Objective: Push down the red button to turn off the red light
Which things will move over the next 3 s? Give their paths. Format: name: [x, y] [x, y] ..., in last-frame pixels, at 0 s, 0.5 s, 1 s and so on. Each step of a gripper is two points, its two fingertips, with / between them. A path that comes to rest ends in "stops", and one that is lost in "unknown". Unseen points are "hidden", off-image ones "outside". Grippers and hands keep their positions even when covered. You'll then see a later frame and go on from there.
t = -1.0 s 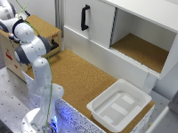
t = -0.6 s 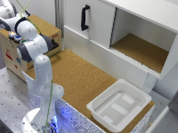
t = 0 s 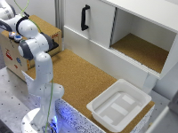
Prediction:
gripper: [10, 30]/[9, 30] [10, 29]/[10, 29] [9, 28]/[9, 28] [10, 29]/[10, 29] [11, 25]/[11, 25] [14, 22]/[10, 24] [20, 22]/[11, 25]

